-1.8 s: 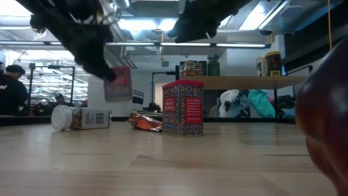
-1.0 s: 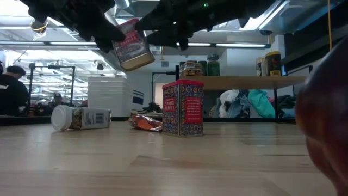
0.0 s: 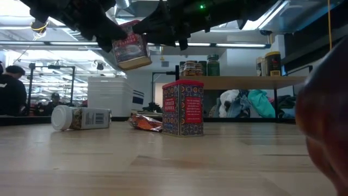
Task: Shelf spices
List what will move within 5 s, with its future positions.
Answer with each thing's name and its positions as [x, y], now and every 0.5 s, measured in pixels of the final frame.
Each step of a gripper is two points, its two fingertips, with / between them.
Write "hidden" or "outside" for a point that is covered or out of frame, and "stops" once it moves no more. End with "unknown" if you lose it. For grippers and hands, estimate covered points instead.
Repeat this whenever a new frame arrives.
red patterned paprika tin: [131, 45] [134, 49] [140, 63] [154, 107] [153, 107] [153, 107] [151, 108] [150, 108] [149, 108] [145, 109] [139, 109]
red patterned paprika tin: [183, 108] [183, 108] [183, 108] [183, 108] [183, 108] [183, 108] [178, 107] [173, 106] [173, 107] [167, 107] [159, 107]
robot's left gripper: [132, 45]/[126, 36] [134, 46]/[129, 37] [133, 47]/[124, 37] [133, 50]/[126, 40] [133, 51]/[127, 40] [132, 51]/[127, 40] [132, 51]/[127, 40] [127, 59]/[122, 48] stops
robot's right gripper: [136, 31]/[142, 39] [138, 35]/[145, 42] [148, 32]/[154, 37] [157, 34]/[157, 34] [172, 59]/[174, 63] [204, 74]/[208, 82] [165, 87]/[184, 93] [171, 86]/[189, 89] [173, 68]/[191, 76] [164, 86]/[182, 90] [163, 89]/[180, 91]

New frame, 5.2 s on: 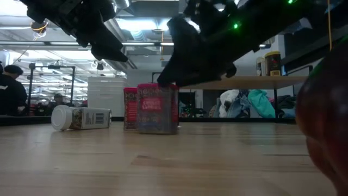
red patterned paprika tin: [157, 108] [158, 109] [158, 109] [158, 109] [158, 109] [167, 90] [196, 53] [234, 34] [247, 62] [251, 65] [252, 67]
robot's right gripper: [159, 81]/[177, 84] [154, 62]/[170, 70] [156, 73]/[175, 80] [162, 88]/[173, 90] [155, 97]/[166, 100] [156, 101]/[166, 102] [203, 26]/[212, 29] [230, 32]/[240, 32] [241, 60]/[252, 60] [245, 66]/[257, 66] [245, 72]/[257, 71]

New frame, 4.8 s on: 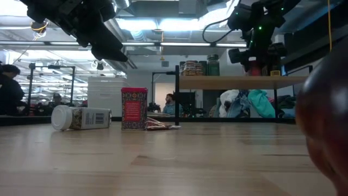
red patterned paprika tin: [134, 109] [134, 109] [134, 109] [134, 109] [134, 109] [135, 109] [137, 109] [143, 109] [146, 109] stops
robot's left gripper: [127, 59]/[122, 48] [127, 59]/[122, 48] [127, 60]/[122, 47] [127, 59]/[122, 48] [126, 61]/[122, 49] [121, 80]/[116, 73] [129, 102]/[127, 100] [136, 109]/[130, 103] [137, 103]/[129, 94] [127, 103]/[112, 91] [129, 103]/[114, 92]
robot's right gripper: [246, 72]/[258, 70] [244, 72]/[256, 71] [244, 69]/[259, 67] [227, 26]/[241, 29] [189, 35]/[200, 44] [161, 80]/[174, 82] [153, 82]/[167, 84] [154, 84]/[168, 85] [156, 86]/[168, 85] [165, 67]/[175, 76] [150, 106]/[166, 109]

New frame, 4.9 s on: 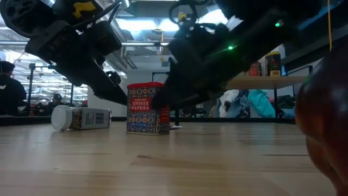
red patterned paprika tin: [148, 108] [147, 109] [175, 80] [214, 40] [231, 50] [244, 65] [244, 66] [245, 66] [245, 67] [240, 68] [237, 68]
robot's left gripper: [129, 103]/[114, 92] [129, 103]/[114, 92] [128, 103]/[114, 92] [128, 103]/[114, 92] [128, 103]/[114, 92] [128, 103]/[114, 92] [127, 103]/[113, 91] [126, 103]/[111, 91] [126, 103]/[111, 91] [126, 104]/[110, 92] [124, 103]/[107, 91]
robot's right gripper: [152, 106]/[168, 108] [144, 96]/[158, 98] [166, 76]/[177, 75] [214, 18]/[224, 18] [225, 44]/[236, 44] [237, 65]/[249, 65] [238, 65]/[250, 65] [238, 65]/[250, 66] [237, 67]/[252, 67] [226, 60]/[242, 59] [222, 44]/[238, 44]

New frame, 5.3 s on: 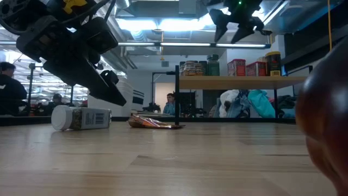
robot's left gripper: [124, 103]/[107, 91] [124, 103]/[105, 92] [134, 95]/[120, 87] [144, 91]/[138, 84] stops
robot's right gripper: [215, 41]/[231, 43] [220, 54]/[237, 53] [225, 46]/[242, 42] [234, 54]/[248, 44] [239, 39]/[249, 29] [247, 55]/[254, 46] [251, 66]/[257, 56] [246, 68]/[251, 59] [235, 53]/[248, 52] [240, 60]/[252, 58] [251, 54]/[260, 49]

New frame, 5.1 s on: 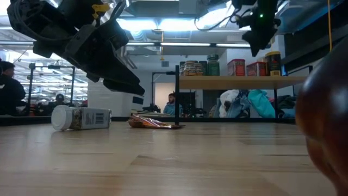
red patterned paprika tin: [257, 70] [254, 69] [252, 69] [250, 69] [250, 69] [251, 70] stops
robot's right gripper: [254, 57]/[262, 50] [258, 62]/[263, 51] [254, 63]/[260, 54] [247, 59]/[255, 51] [250, 62]/[258, 54] [250, 63]/[258, 56] [253, 63]/[261, 54] [252, 60]/[259, 51] [235, 50]/[244, 46] [234, 59]/[243, 54] [236, 61]/[245, 56]

